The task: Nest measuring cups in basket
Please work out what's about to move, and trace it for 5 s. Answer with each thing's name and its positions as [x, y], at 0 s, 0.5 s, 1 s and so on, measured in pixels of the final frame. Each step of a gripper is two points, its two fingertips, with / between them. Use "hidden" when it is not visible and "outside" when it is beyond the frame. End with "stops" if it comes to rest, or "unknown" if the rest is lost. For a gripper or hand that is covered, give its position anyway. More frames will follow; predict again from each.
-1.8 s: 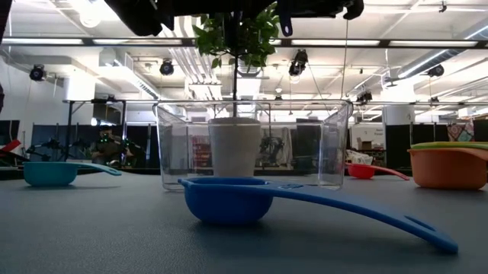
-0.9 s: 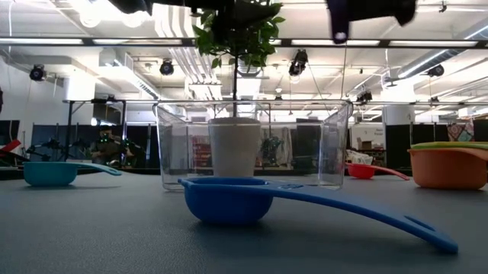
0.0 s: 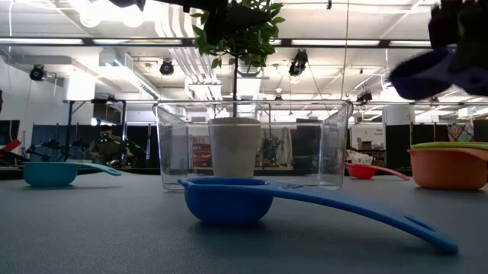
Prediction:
purple measuring cup: [433, 75] [446, 103] [451, 126] [451, 128] [450, 130] [448, 132] [442, 134] stops
yellow measuring cup: [454, 156] [454, 156] [454, 156] [453, 156] [452, 156] [449, 156] [443, 156] stops
green measuring cup: [452, 161] [452, 161] [452, 161] [451, 161] [450, 161] [448, 161] [442, 161] stops
orange measuring cup: [451, 168] [451, 168] [451, 168] [450, 168] [449, 168] [446, 168] [441, 168] stops
robot's left gripper: [269, 14]/outside [268, 19]/outside [268, 19]/outside [260, 21]/outside [257, 23]/[267, 2] [256, 22]/[265, 2] [241, 5]/outside [244, 13]/outside [244, 13]/outside [244, 14]/outside [244, 16]/outside
robot's right gripper: [454, 75]/[454, 75] [468, 101]/[468, 101] [479, 100]/[486, 113] [479, 69]/[486, 91] [424, 90]/[425, 93] [433, 120]/[433, 120] [421, 98]/[421, 98] [414, 103]/[414, 103] [398, 110]/[398, 110] [376, 111]/[376, 111] [354, 94]/[354, 94]

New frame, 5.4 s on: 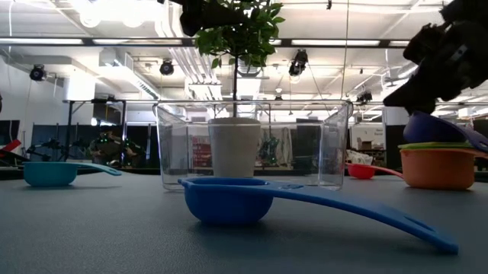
purple measuring cup: [441, 134] [452, 118] [456, 121] [460, 125] [461, 126] [461, 126] [458, 128] [445, 117] [438, 109] [455, 139] [465, 167]
yellow measuring cup: [441, 156] [453, 156] [457, 156] [461, 156] [463, 156] [463, 156] [461, 156] [457, 156] stops
green measuring cup: [441, 161] [452, 161] [456, 161] [460, 161] [461, 161] [461, 161] [460, 161] [456, 161] stops
orange measuring cup: [440, 168] [451, 168] [454, 168] [458, 168] [460, 168] [460, 168] [458, 168] [455, 168] stops
robot's left gripper: [244, 17]/outside [243, 18]/outside [243, 18]/outside [243, 18]/outside [241, 23]/[249, 5] [244, 27]/[252, 10] [249, 34]/[257, 17] [249, 34]/[257, 17] [240, 18]/outside [229, 16]/outside [199, 8]/outside
robot's right gripper: [386, 104]/[386, 105] [397, 145]/[397, 145] [391, 129]/[391, 129] [379, 107]/[379, 107] [409, 59]/[409, 59] [485, 78]/[473, 86] outside/[476, 109] [467, 118]/[465, 118] [433, 63]/[433, 63] outside outside

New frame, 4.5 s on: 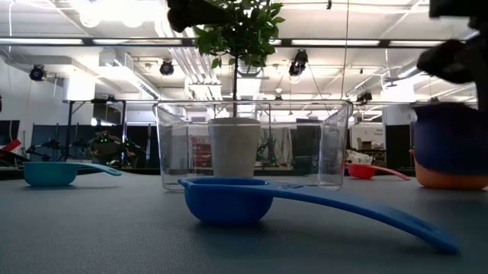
purple measuring cup: [455, 139] [465, 167] [467, 173] stops
robot's left gripper: [229, 16]/outside [199, 8]/outside [209, 26]/[213, 9] [209, 28]/[214, 13] [210, 29]/[214, 14] [210, 29]/[214, 14] [210, 29]/[214, 14] [210, 29]/[214, 14] [210, 29]/[214, 14] stops

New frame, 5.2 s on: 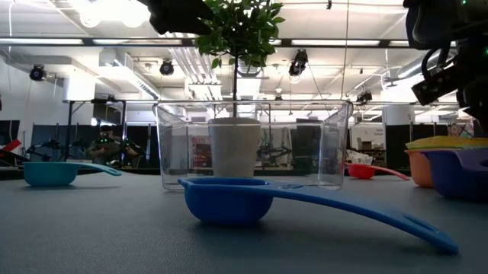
purple measuring cup: [467, 173] [467, 173] [476, 173] [480, 174] [480, 174] [479, 174] [467, 153] [455, 133] [446, 121] [443, 143] [441, 157]
yellow measuring cup: [449, 151] [441, 134] [423, 159] [413, 163] stops
green measuring cup: [451, 161] [441, 161] hidden [440, 161] stops
orange measuring cup: [449, 168] [439, 167] stops
robot's right gripper: outside outside outside outside outside outside outside [439, 86]/[439, 86] [425, 112]/[425, 112] [424, 121]/[423, 120] [391, 105]/[389, 109]

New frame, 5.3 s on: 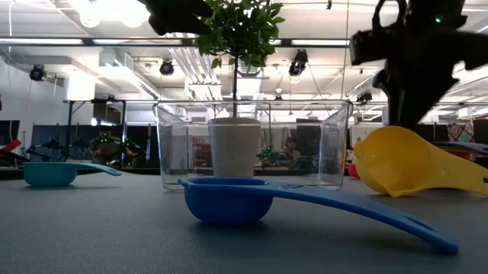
yellow measuring cup: [412, 163] [412, 163] [409, 165] [414, 173] [416, 175] [416, 175] [413, 165] [400, 98] [426, 100] [438, 118] [437, 136]
robot's right gripper: [401, 136]/[394, 136] [387, 112]/[379, 113] [402, 144]/[390, 139] [395, 128]/[395, 128] [403, 128]/[399, 129] [401, 160]/[392, 160] [398, 164]/[398, 164] [394, 94]/[394, 94] [447, 94]/[447, 94] [449, 114]/[449, 114] [436, 106]/[452, 108]

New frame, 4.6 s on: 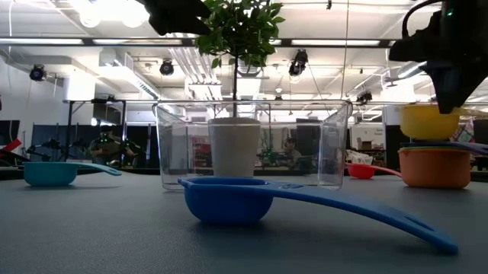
yellow measuring cup: [437, 121] [437, 139] [437, 139] [440, 146] [443, 147] [440, 149] stops
teal measuring cup: [60, 173] [60, 173] [60, 173] [60, 173] [60, 173] [60, 173] [60, 173] [60, 173] [60, 173] [61, 170] [68, 161]
robot's left gripper: [208, 30]/[208, 15] [201, 33]/[200, 17] [186, 38]/[186, 22] [194, 29]/[194, 12] [194, 28]/[194, 11] [192, 32]/[192, 15] [147, 78]/[146, 69] [81, 136]/[77, 134] [58, 154]/[54, 154] [43, 173]/[39, 179] [76, 140]/[76, 141]
robot's right gripper: [448, 114]/[450, 114] [427, 103]/[441, 105] [396, 109]/[397, 109] [418, 140]/[418, 140] [427, 152]/[427, 152] [404, 126]/[404, 126] [402, 129]/[402, 129] [378, 60]/[378, 60] [379, 59]/[381, 62] [376, 61]/[382, 70] [371, 56]/[377, 64]

